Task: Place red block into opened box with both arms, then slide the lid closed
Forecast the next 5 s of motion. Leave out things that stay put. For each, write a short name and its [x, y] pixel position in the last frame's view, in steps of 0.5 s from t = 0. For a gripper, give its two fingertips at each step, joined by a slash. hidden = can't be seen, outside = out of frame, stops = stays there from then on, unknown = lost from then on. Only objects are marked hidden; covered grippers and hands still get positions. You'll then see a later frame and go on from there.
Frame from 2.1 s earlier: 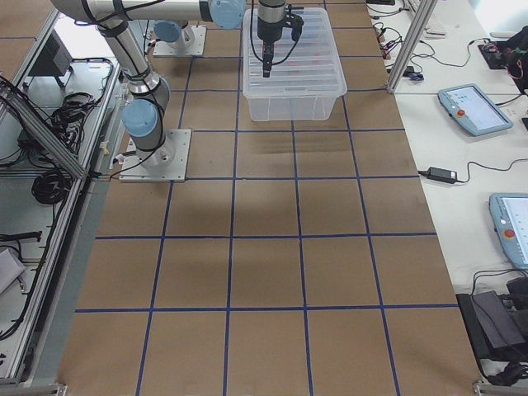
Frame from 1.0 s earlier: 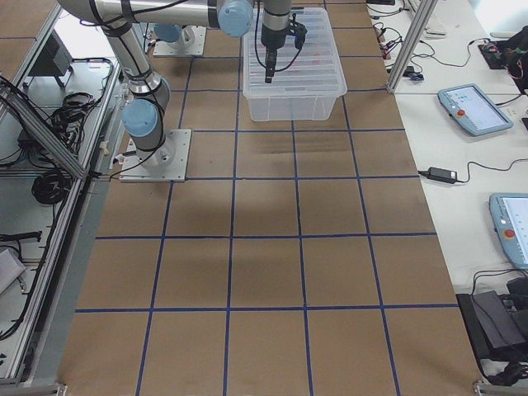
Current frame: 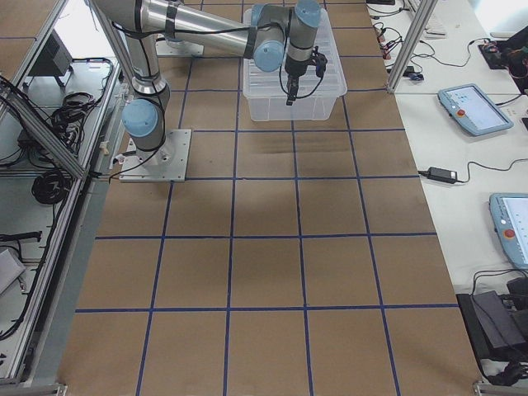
clear plastic box lid: [292, 50] [292, 50] [292, 50] [292, 53] [293, 60] [293, 68] [294, 75] [294, 81] stops
robot's left gripper: outside outside outside/[284, 2] [283, 10]/[283, 16] [284, 16]/[285, 23] [283, 18]/[283, 25] [279, 19]/[279, 25] [281, 15]/[281, 18] outside outside [291, 10]/[292, 14]
robot's right gripper: [289, 88]/[289, 105] [290, 92]/[289, 109] [289, 95]/[290, 111] [290, 99]/[291, 115] [291, 109]/[292, 126] [291, 115]/[294, 132] [292, 122]/[295, 139] [291, 129]/[294, 147] [292, 131]/[296, 149] stops

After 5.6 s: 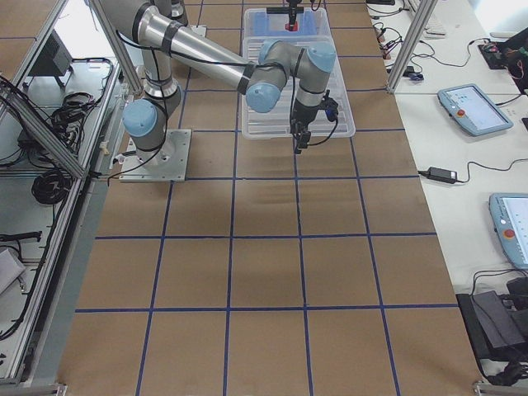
clear plastic box lid: [295, 86] [295, 86] [295, 86] [295, 86] [295, 86] [295, 86] [295, 86] [295, 86] [294, 83] [294, 76] [294, 70]
robot's left gripper: [288, 27]/[288, 30] [285, 35]/[285, 39] [285, 37]/[285, 41] [285, 37]/[284, 42] [289, 24]/[289, 34] [288, 3]/[288, 13] outside outside outside outside outside
robot's right gripper: [293, 134]/[298, 152] [292, 124]/[296, 141] [290, 119]/[294, 136] [289, 119]/[292, 137] [288, 120]/[292, 137] [288, 120]/[292, 137] [289, 124]/[293, 142] [291, 139]/[292, 158] [292, 144]/[294, 163] [293, 137]/[296, 155] [294, 126]/[297, 144]

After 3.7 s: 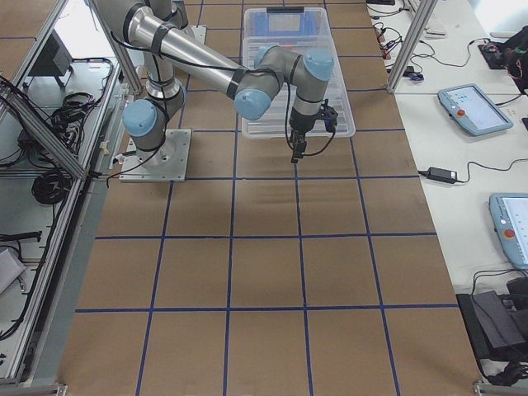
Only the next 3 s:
clear plastic box lid: [295, 86] [294, 79] [294, 73] [294, 66] [293, 55] [292, 51] [292, 50]
robot's right gripper: [293, 143]/[294, 162] [292, 142]/[294, 161] [293, 132]/[296, 151] [295, 119]/[296, 137] [294, 105]/[294, 122] [294, 98]/[293, 114] [293, 94]/[292, 111]

